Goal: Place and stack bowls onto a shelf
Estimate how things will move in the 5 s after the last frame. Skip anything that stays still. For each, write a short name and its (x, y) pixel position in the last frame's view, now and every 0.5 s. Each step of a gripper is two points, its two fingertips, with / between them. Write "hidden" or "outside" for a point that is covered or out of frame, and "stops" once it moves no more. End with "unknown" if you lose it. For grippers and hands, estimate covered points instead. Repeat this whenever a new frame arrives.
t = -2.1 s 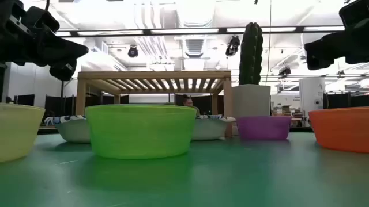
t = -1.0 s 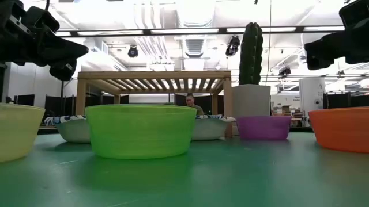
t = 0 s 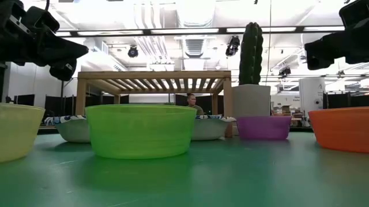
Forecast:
robot's left gripper: (85, 51)/(85, 51) (85, 51)/(85, 51) (85, 51)/(85, 51) (85, 51)/(85, 51) (85, 36)/(85, 36) outside outside outside outside stops
robot's right gripper: (320, 62)/(305, 66) (320, 62)/(305, 66) (320, 62)/(305, 66) (320, 62)/(305, 66) (308, 39)/(297, 51) (290, 24)/(283, 36) (286, 12)/(286, 29) (307, 61)/(319, 68) (307, 78)/(320, 82) (309, 104)/(320, 105) (309, 121)/(318, 119)

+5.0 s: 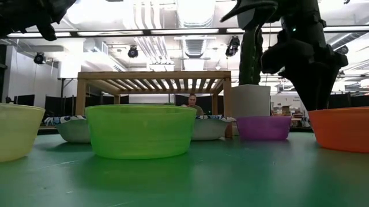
patterned white paper bowl: (351, 127) (351, 127) (351, 127) (351, 127) (352, 125) (321, 82) (224, 29) (176, 23) (181, 45) (185, 64) (184, 66)
robot's left gripper: outside outside outside outside outside outside outside outside (77, 4)/(77, 4) stops
robot's right gripper: (309, 121)/(318, 119) (314, 129)/(323, 124) (313, 129)/(324, 124) (310, 130)/(320, 125) (323, 131)/(323, 131) (304, 70)/(305, 70) outside (171, 0)/(171, 0) (185, 54)/(185, 54) (186, 57)/(187, 57) (186, 58)/(188, 55)

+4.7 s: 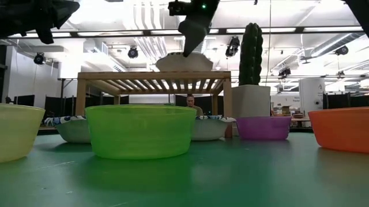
green plastic bowl: (141, 131) (141, 131) (141, 131) (141, 131) (141, 131) (141, 131) (141, 131) (141, 131) (141, 131) (139, 123) (135, 110)
robot's left gripper: (77, 4)/(77, 4) (77, 4)/(77, 4) (78, 3)/(78, 3) outside outside outside (145, 23)/(145, 23) (141, 76)/(141, 73) (139, 112)/(133, 112) (144, 121)/(142, 121) (146, 110)/(146, 110)
robot's right gripper: (186, 58)/(187, 56) (185, 57)/(187, 54) (195, 30)/(196, 30) (224, 10)/(224, 11) (256, 16)/(255, 17) (269, 8)/(267, 9) (281, 0)/(279, 2) (282, 1)/(280, 3) (282, 6)/(280, 7) (283, 9)/(281, 11) (283, 9)/(281, 11)

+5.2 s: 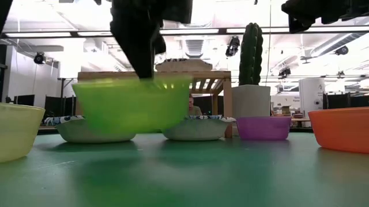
green plastic bowl: (134, 105) (148, 25) (135, 43) (127, 68) stops
purple plastic bowl: (264, 128) (264, 128) (264, 128) (264, 128) (264, 128) (264, 128) (264, 128) (264, 128) (264, 128) (266, 127) (272, 124)
robot's left gripper: (146, 84)/(146, 84) (152, 27)/(152, 27) (128, 38)/(128, 38) (118, 64)/(118, 64) (119, 71)/(119, 71) (118, 71)/(121, 70) (137, 29)/(139, 26) outside outside outside outside
robot's right gripper: (283, 10)/(281, 11) (283, 11)/(281, 12) (283, 11)/(281, 12) (281, 15)/(280, 16) (280, 19)/(279, 20) (279, 21)/(277, 22) (270, 37)/(269, 38) (275, 70)/(274, 71) (277, 94)/(275, 94) (268, 127)/(265, 123) (271, 129)/(271, 129)

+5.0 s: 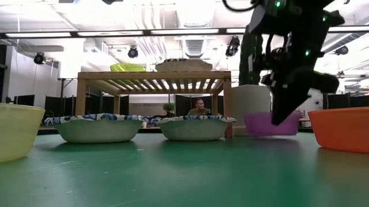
purple plastic bowl: (272, 124) (254, 50) (199, 24) (159, 37) (147, 43) (141, 48) (134, 52) (131, 64) stops
robot's left gripper: outside outside (106, 2)/outside (98, 18)/(100, 15) (91, 18)/(93, 15) (91, 18)/(94, 15) (91, 18)/(94, 15) (91, 18)/(94, 15) (93, 17)/(95, 14) (108, 10)/(108, 4) (123, 15)/(120, 6)
robot's right gripper: (271, 129)/(271, 129) (252, 45)/(252, 45) (186, 15)/(186, 15) (152, 33)/(152, 33) (140, 46)/(140, 46) (131, 44)/(131, 44) (130, 48)/(130, 48) (129, 51)/(131, 51) (138, 36)/(139, 37) outside outside

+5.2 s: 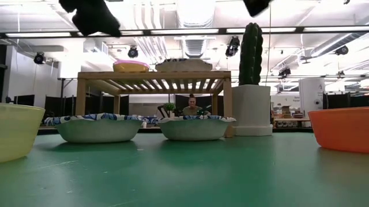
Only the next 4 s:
patterned white paper bowl: (97, 128) (97, 128) (97, 128) (98, 127) (107, 105) (142, 42) (172, 11) (177, 31) (178, 51)
robot's left gripper: (119, 35)/(117, 28) (112, 74)/(106, 67) (105, 118)/(99, 121) (98, 129)/(94, 131) (89, 102)/(89, 102) (125, 21)/(125, 21) outside (173, 25)/(173, 25) (176, 39)/(176, 39)
robot's right gripper: outside (274, 11)/(273, 12) (277, 7)/(276, 8) (277, 9)/(276, 10) (277, 10)/(276, 10) (277, 10)/(276, 11) (277, 11)/(276, 11) (277, 12)/(276, 13) (278, 15)/(277, 15)

